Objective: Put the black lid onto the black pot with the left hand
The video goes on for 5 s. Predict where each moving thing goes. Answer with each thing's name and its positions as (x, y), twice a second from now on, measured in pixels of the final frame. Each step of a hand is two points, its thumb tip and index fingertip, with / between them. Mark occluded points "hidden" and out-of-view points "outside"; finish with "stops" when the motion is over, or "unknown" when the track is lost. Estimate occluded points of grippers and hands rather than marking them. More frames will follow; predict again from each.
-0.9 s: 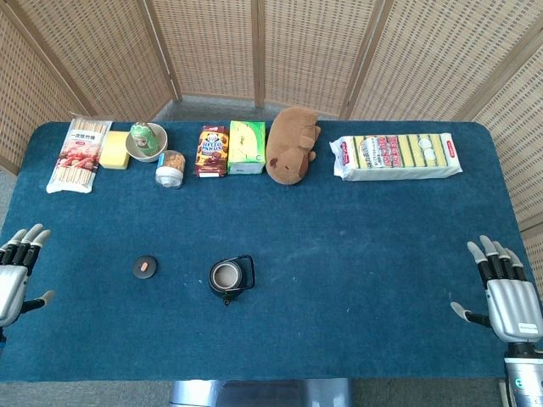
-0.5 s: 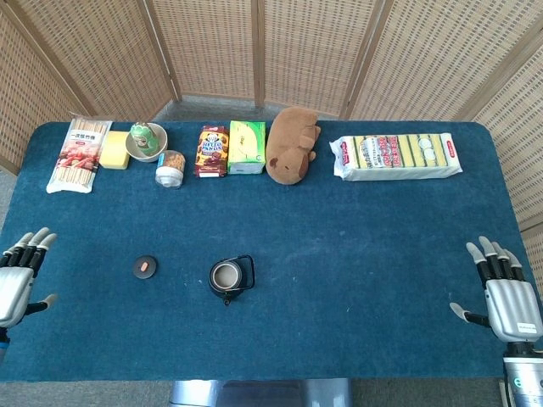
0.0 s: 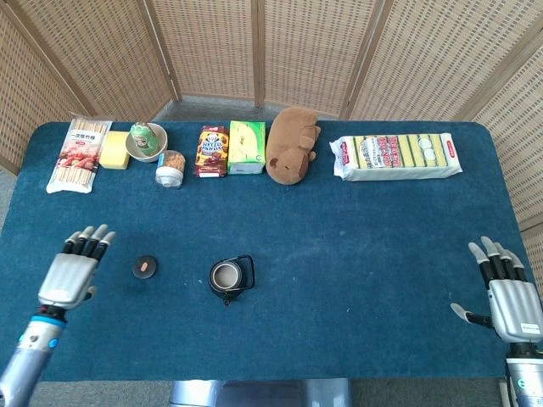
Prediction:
black round lid: (145, 267) (145, 267) (145, 267) (145, 267) (145, 267) (145, 267) (145, 267) (145, 267) (145, 267) (152, 263) (181, 263)
left robot hand: (93, 289)/(114, 233) (145, 265)/(160, 233) (145, 266)/(158, 242) (145, 268)/(156, 248) (142, 269)/(154, 249) (142, 270)/(154, 251) (144, 269)/(154, 253) (145, 269)/(153, 256) (144, 269)/(152, 256) (151, 265)/(161, 252) (181, 265)/(194, 254)

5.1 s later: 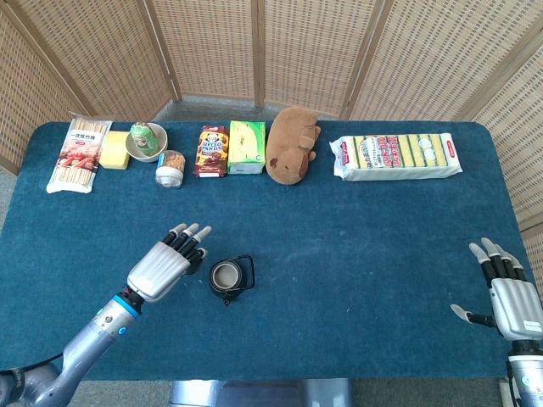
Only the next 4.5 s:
black round lid: (188, 264) (215, 271) (222, 275) stops
left robot hand: (188, 265)/(202, 254) (215, 272)/(227, 265) (222, 276)/(232, 270) (223, 276)/(239, 265) (221, 275)/(246, 252) (218, 269)/(246, 239) (227, 260)/(258, 229) (230, 258)/(261, 225) (225, 257)/(253, 224) (218, 252)/(248, 218)

